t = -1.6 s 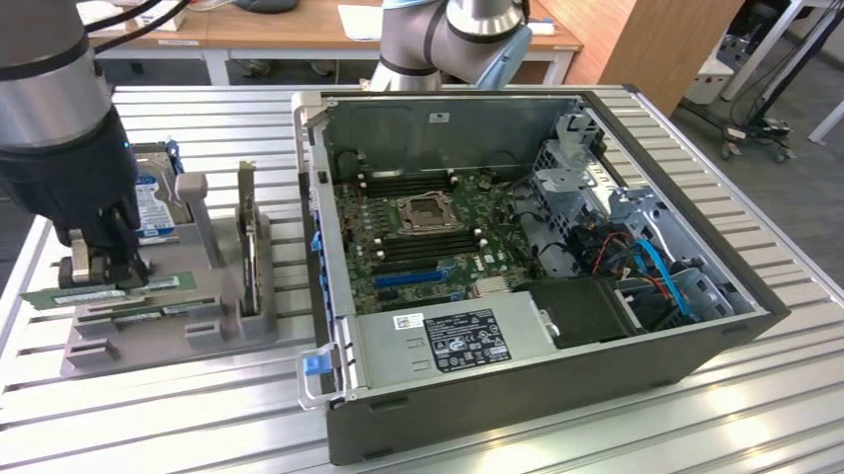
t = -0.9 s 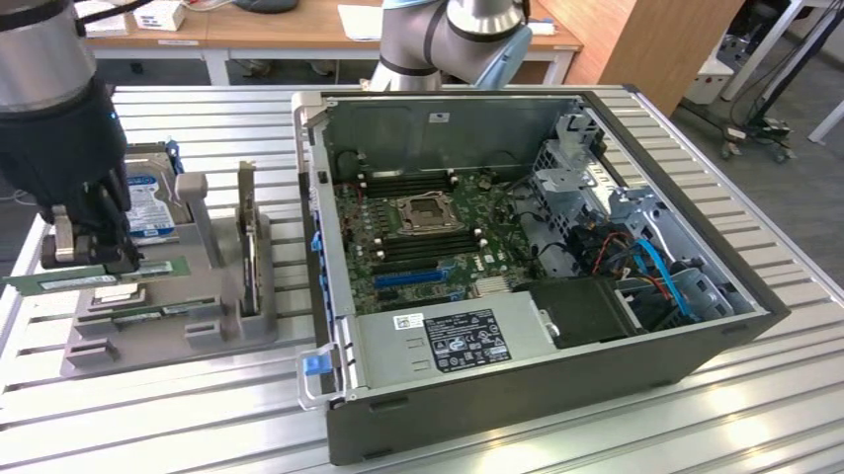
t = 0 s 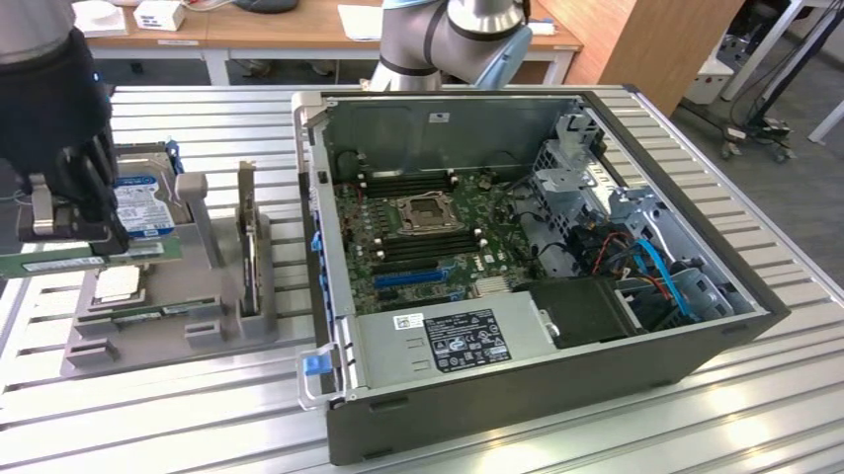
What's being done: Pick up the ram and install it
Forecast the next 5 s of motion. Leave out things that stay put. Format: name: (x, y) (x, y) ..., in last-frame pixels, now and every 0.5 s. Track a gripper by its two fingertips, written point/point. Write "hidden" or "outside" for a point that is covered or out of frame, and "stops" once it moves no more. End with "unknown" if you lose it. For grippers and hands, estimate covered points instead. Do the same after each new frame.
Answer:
green RAM stick: (83, 258) (76, 247) (70, 237) (63, 226) (58, 216) (53, 207) (48, 198) (54, 192) (78, 190) (102, 189) (123, 187)
gripper: (114, 247)/(113, 248) (107, 236)/(107, 237) (101, 225)/(101, 226) (95, 215)/(95, 216) (88, 204)/(88, 205) (82, 193)/(82, 195) (77, 185)/(77, 186) (74, 179)/(73, 180) (115, 176)/(115, 178) (138, 175)/(138, 176) (161, 174)/(161, 175)

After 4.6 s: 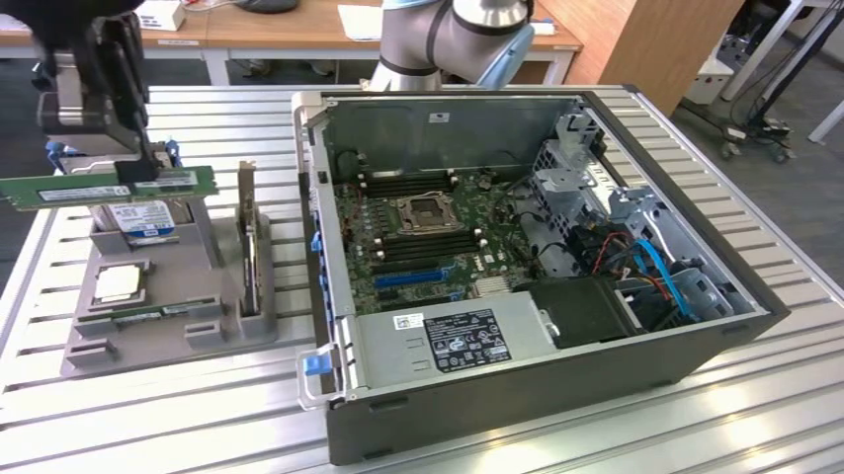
green RAM stick: (107, 188) (127, 187) (147, 185) (167, 184) (187, 182) (206, 181) (224, 181) (241, 179) (259, 178) (277, 176) (295, 175)
gripper: (142, 175)/(142, 176) (165, 174)/(165, 175) (187, 173)/(187, 174) (204, 172)/(204, 173) (220, 171)/(220, 172) (236, 170)/(236, 171) (252, 169)/(252, 170) (269, 168)/(269, 169) (286, 167)/(286, 168) (304, 166)/(304, 167) (323, 165)/(323, 166)

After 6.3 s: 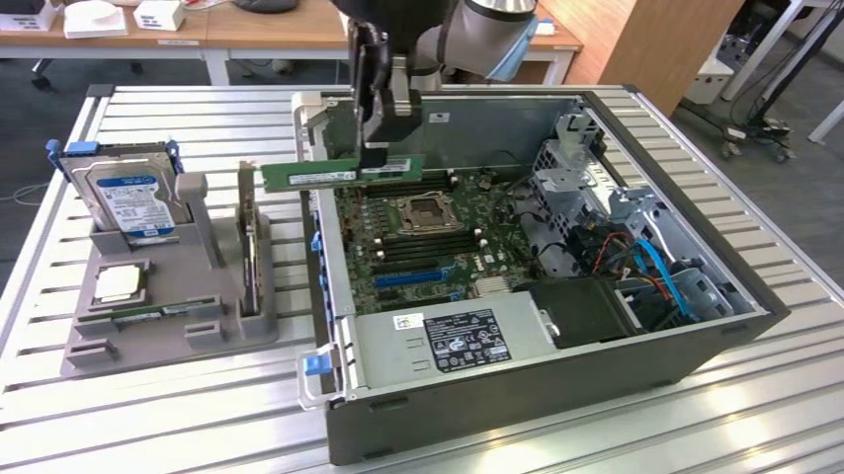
green RAM stick: (343, 172) (363, 172) (383, 171) (404, 170) (423, 168) (441, 167) (460, 166) (477, 165) (487, 165) stops
gripper: (369, 163)/(369, 164) (387, 162)/(388, 163) (408, 160)/(408, 162) (429, 159)/(430, 160) (448, 158)/(449, 159) (467, 157)/(467, 158) (485, 156)/(486, 157) (501, 155)/(502, 156) (514, 154)/(514, 155) stops

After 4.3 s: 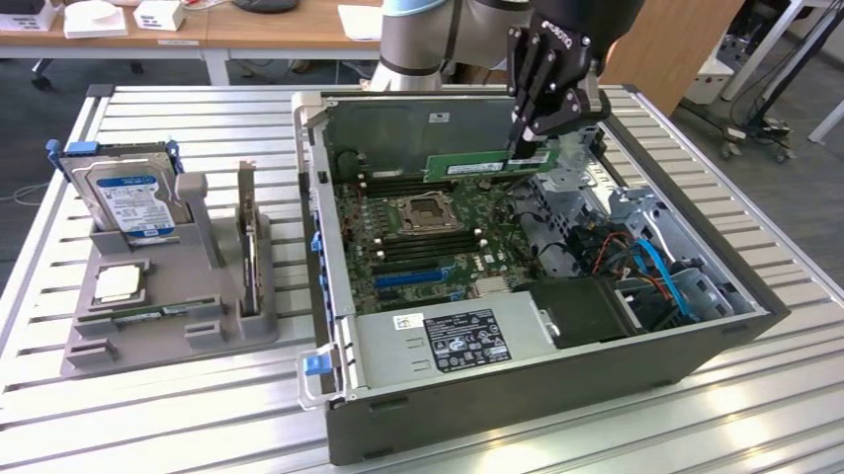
green RAM stick: (492, 165) (492, 164) (492, 163) (490, 160) (487, 156) (483, 151) (480, 147) (476, 142) (473, 137) (469, 132) (466, 128)
gripper: (516, 154)/(517, 155) (516, 154)/(517, 155) (516, 154)/(517, 155) (515, 153)/(516, 153) (511, 146)/(511, 147) (507, 141)/(508, 142) (504, 137)/(504, 138) (500, 133)/(500, 134) (496, 128)/(496, 129) (491, 123)/(492, 124) (487, 118)/(488, 119)

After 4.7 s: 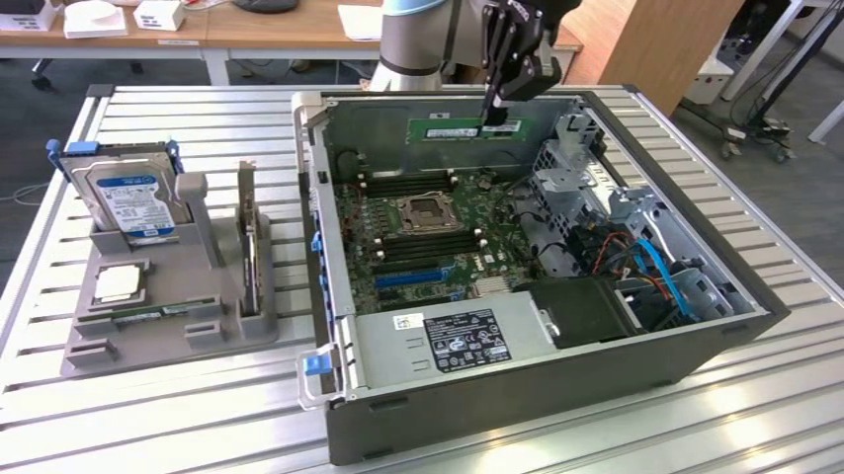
green RAM stick: (468, 130) (464, 127) (461, 123) (457, 119) (456, 123) (455, 128) (454, 133) (453, 138) (452, 145) (451, 151) (451, 157)
gripper: (490, 121)/(490, 122) (486, 116)/(486, 116) (482, 111)/(482, 112) (481, 109)/(481, 110) (480, 110)/(481, 110) (479, 116)/(479, 117) (477, 123)/(477, 124) (475, 130)/(475, 131) (473, 137)/(473, 138) (471, 143)/(472, 144) (470, 149)/(470, 150)

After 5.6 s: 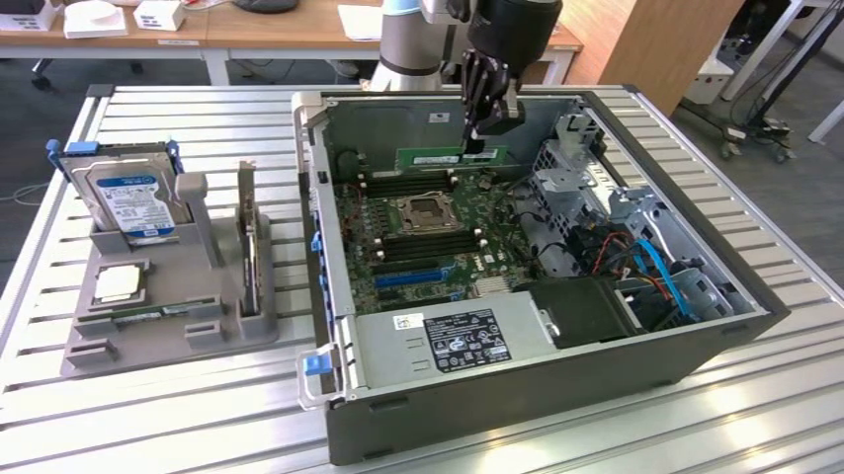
green RAM stick: (451, 158) (451, 158) (451, 158) (452, 160) (452, 165) (451, 169) (449, 173) (449, 177) (449, 178) (449, 181) (449, 186)
gripper: (470, 149)/(470, 150) (470, 149)/(470, 150) (470, 151)/(471, 152) (471, 153)/(471, 153) (470, 156)/(470, 157) (468, 162)/(469, 163) (467, 166)/(468, 167) (467, 168)/(467, 169) (468, 171)/(468, 172) (468, 174)/(468, 175) (466, 180)/(467, 181)

